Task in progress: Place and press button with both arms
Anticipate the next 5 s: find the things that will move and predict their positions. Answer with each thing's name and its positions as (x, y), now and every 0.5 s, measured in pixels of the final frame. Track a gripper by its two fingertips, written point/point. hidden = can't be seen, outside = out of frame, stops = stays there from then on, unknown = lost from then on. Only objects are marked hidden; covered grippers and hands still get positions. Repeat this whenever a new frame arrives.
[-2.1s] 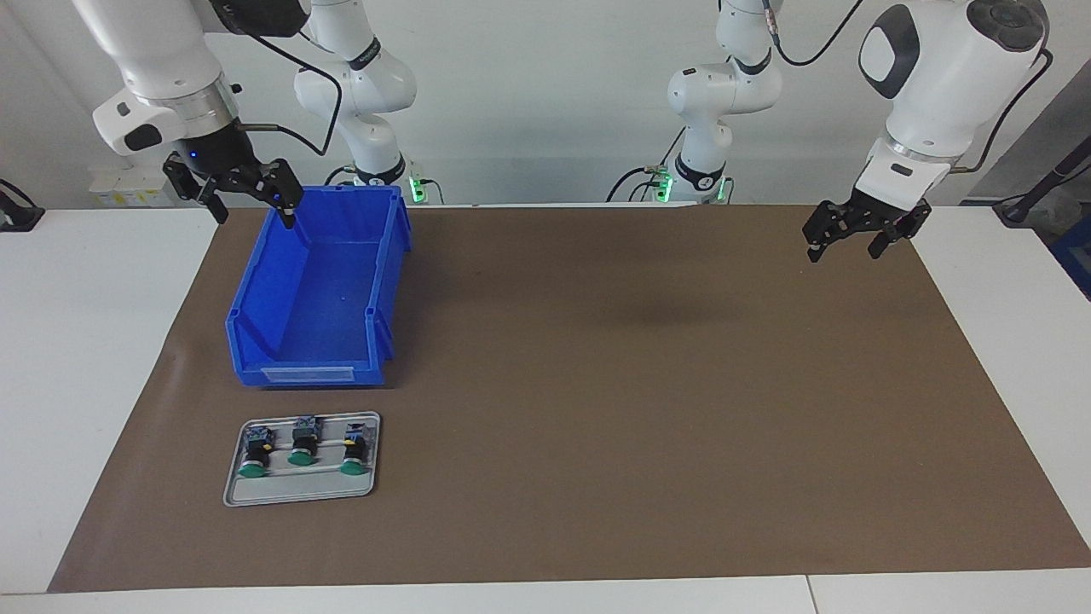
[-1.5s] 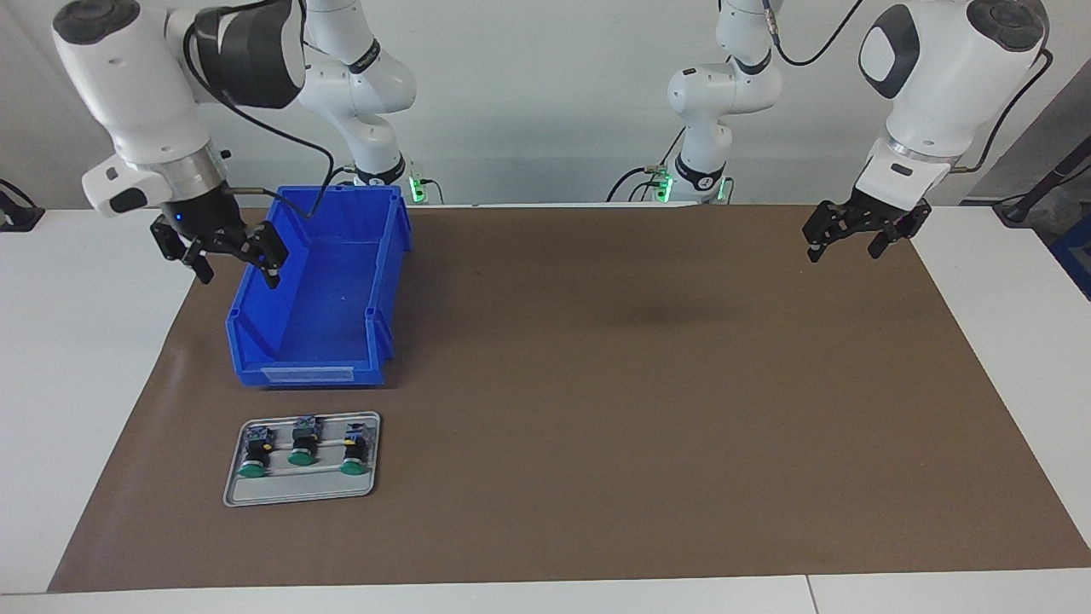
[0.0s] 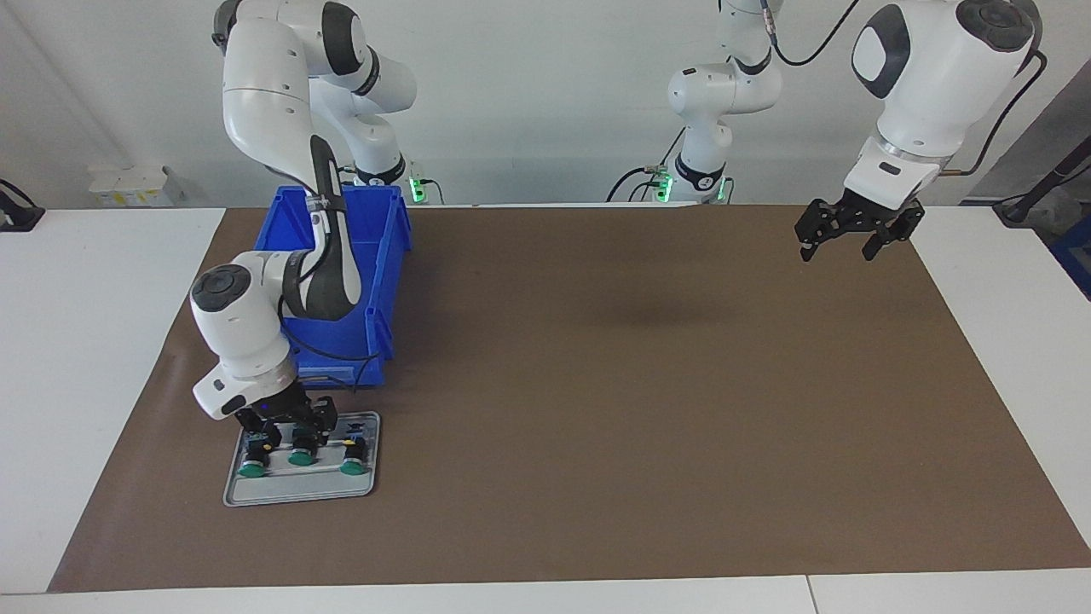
green-capped push button: (303, 442) (288, 440) (276, 437) (375, 394) (480, 354) (572, 335) (612, 336) stops
robot's left gripper: (806, 257)/(864, 255) (787, 254)/(842, 258) (793, 254)/(849, 258) (799, 255)/(856, 258) (800, 255)/(856, 258) (798, 255)/(854, 258) (778, 252)/(835, 261) (749, 251)/(804, 271) (737, 257)/(788, 286) (700, 277)/(734, 316) (638, 285)/(654, 324)
robot's right gripper: (278, 441)/(323, 440) (293, 442)/(316, 441) (276, 430)/(296, 437) (353, 383)/(361, 402) (492, 345)/(499, 363) (577, 335)/(582, 352) (614, 329)/(620, 344) (616, 331)/(621, 347) (608, 315)/(622, 345) (498, 307)/(524, 336) (355, 317)/(395, 341)

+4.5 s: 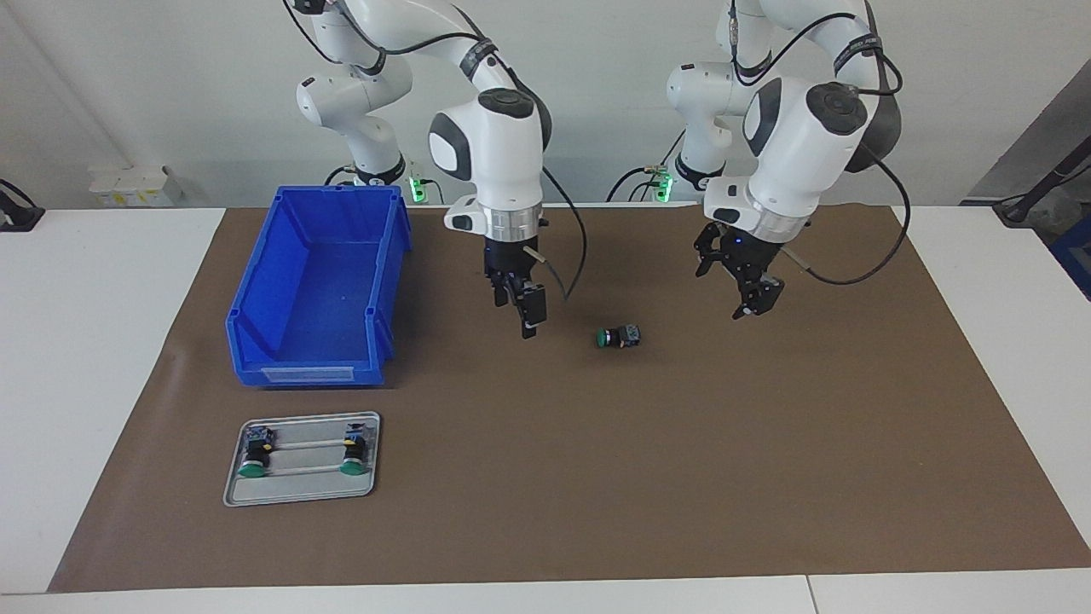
robot's left gripper: (702, 276)/(737, 314) (640, 285)/(657, 324) (614, 299)/(627, 337) (593, 312)/(607, 348) (596, 316)/(609, 350) (597, 321)/(608, 349) (598, 324)/(607, 348) (599, 320)/(609, 351) (600, 323)/(608, 352) (602, 334)/(606, 346) (601, 339)/(606, 352)
robot's right gripper: (504, 307)/(529, 337) (362, 318)/(401, 342) (239, 279)/(291, 293) (197, 197)/(258, 206) (189, 199)/(255, 202) (203, 216)/(266, 219) (204, 214)/(267, 216) (216, 231)/(279, 232) (229, 231)/(292, 233) stops

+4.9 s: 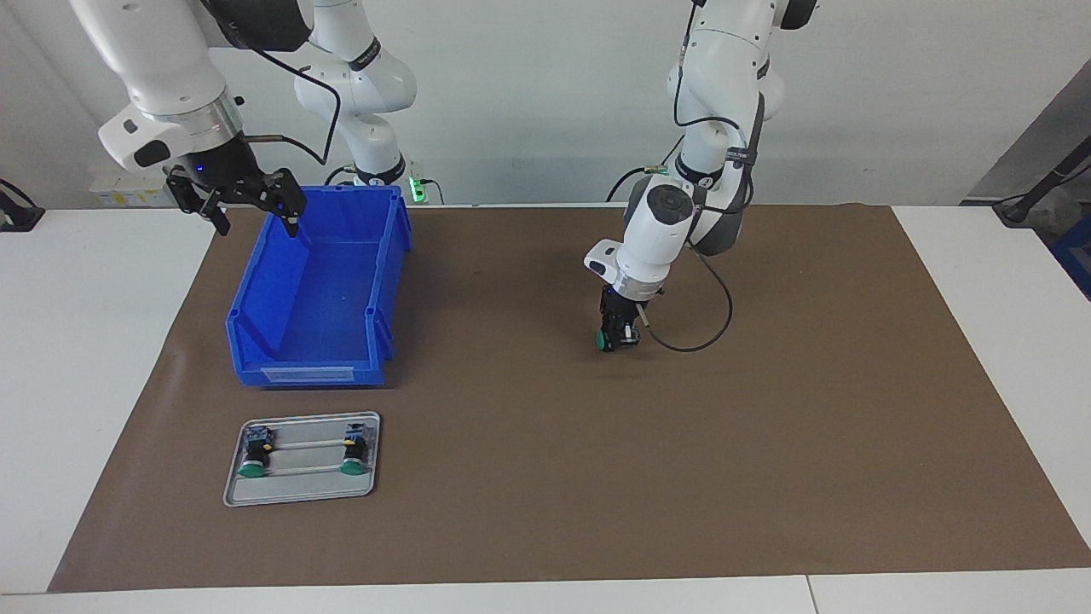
green-capped push button: (619, 338) (611, 344) (616, 342) (625, 340) (627, 336) (631, 331) (625, 320) (620, 309) (617, 297) (614, 304) (604, 320)
robot's left gripper: (602, 337)/(606, 350) (595, 344)/(601, 358) (598, 342)/(605, 358) (608, 337)/(615, 353) (610, 332)/(617, 348) (612, 326)/(619, 342) (607, 315)/(613, 330) (605, 300)/(610, 315) (605, 292)/(609, 307) (602, 296)/(607, 311) (592, 313)/(597, 328)

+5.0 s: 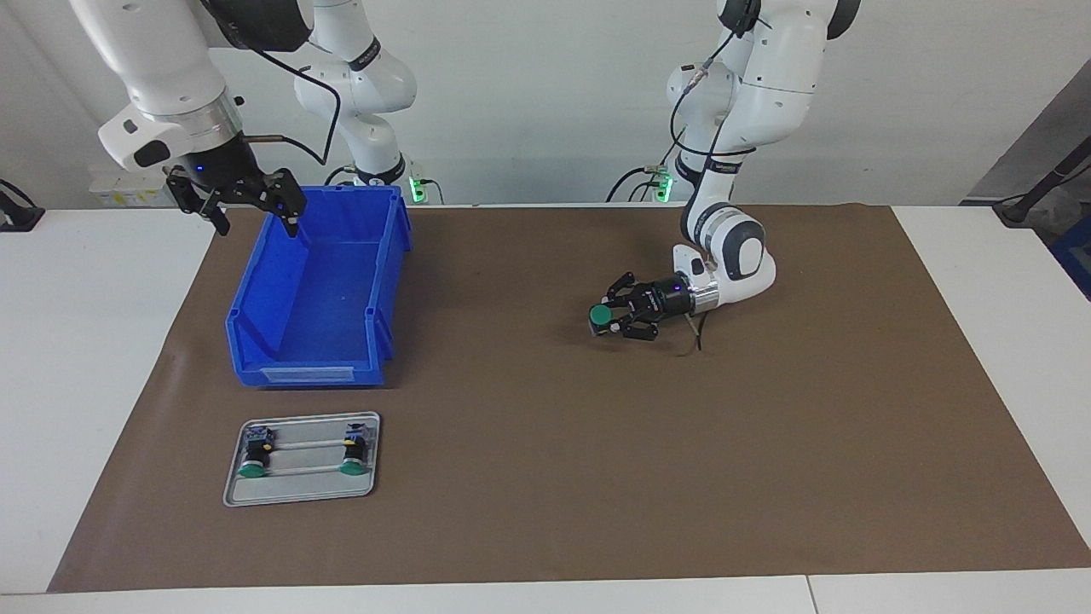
robot's left gripper: (591, 313)/(597, 328) (592, 319)/(599, 333) (594, 327)/(602, 341) (592, 329)/(599, 342) (592, 329)/(598, 342) (591, 322)/(603, 347) (591, 315)/(609, 351) (591, 313)/(609, 348) (587, 309)/(605, 346) stops

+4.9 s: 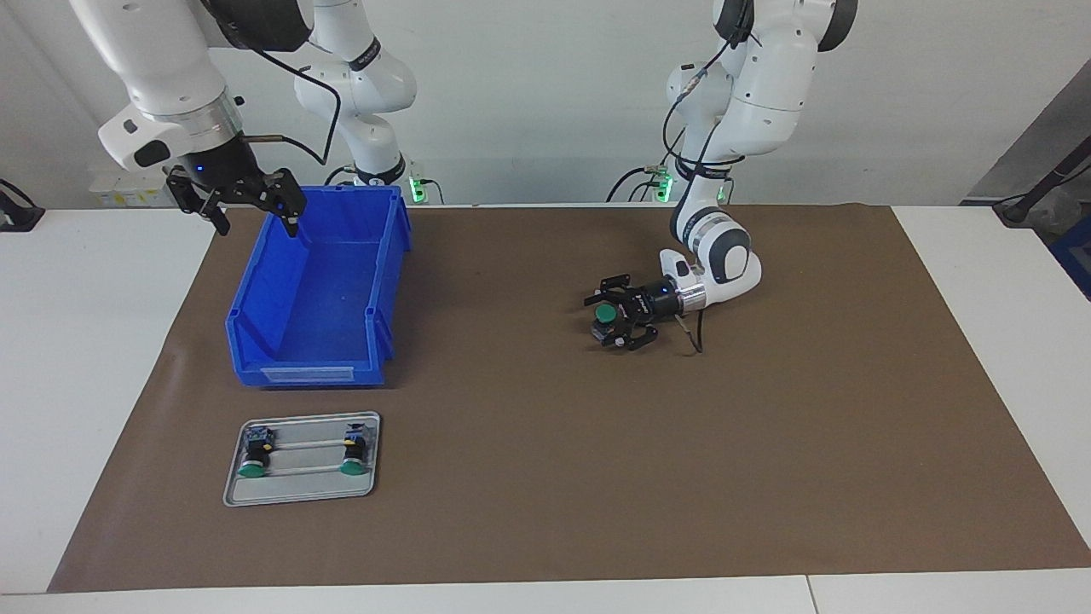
robot's left gripper: (585, 305)/(602, 343) (583, 301)/(599, 339) (585, 301)/(601, 341) (595, 306)/(611, 357) (614, 318)/(633, 375) (633, 291)/(663, 350) (662, 273)/(707, 320) (648, 260)/(699, 292) (621, 247)/(670, 268) (610, 255)/(655, 265) (603, 286)/(620, 288)

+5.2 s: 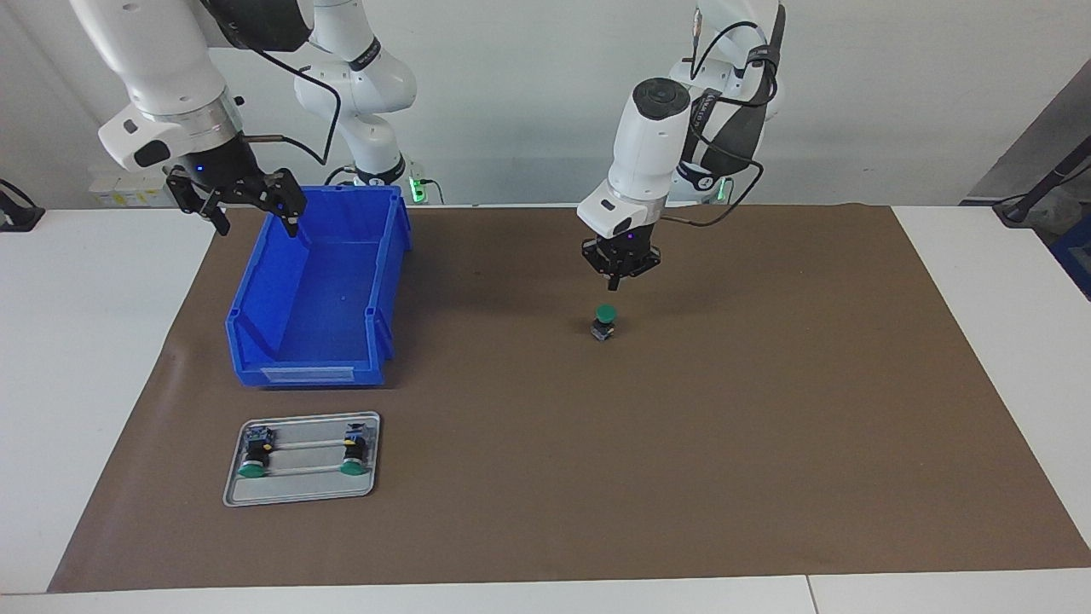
robot's left gripper: (609, 287)/(612, 287) (608, 296)/(608, 297) (603, 302)/(604, 302) (599, 303)/(599, 303) (598, 305)/(599, 305) (595, 307)/(596, 307) (599, 302)/(600, 302) (642, 295)/(643, 295) (736, 305)/(736, 305) (793, 260)/(794, 260) (784, 239)/(827, 241)
robot's right gripper: (228, 231)/(292, 233) (228, 231)/(292, 233) (228, 231)/(292, 233) (228, 231)/(292, 233) (228, 231)/(292, 233) (228, 231)/(292, 233) (228, 231)/(292, 233) (228, 231)/(292, 233) (236, 231)/(299, 232) (240, 231)/(301, 231) (303, 246)/(359, 255)

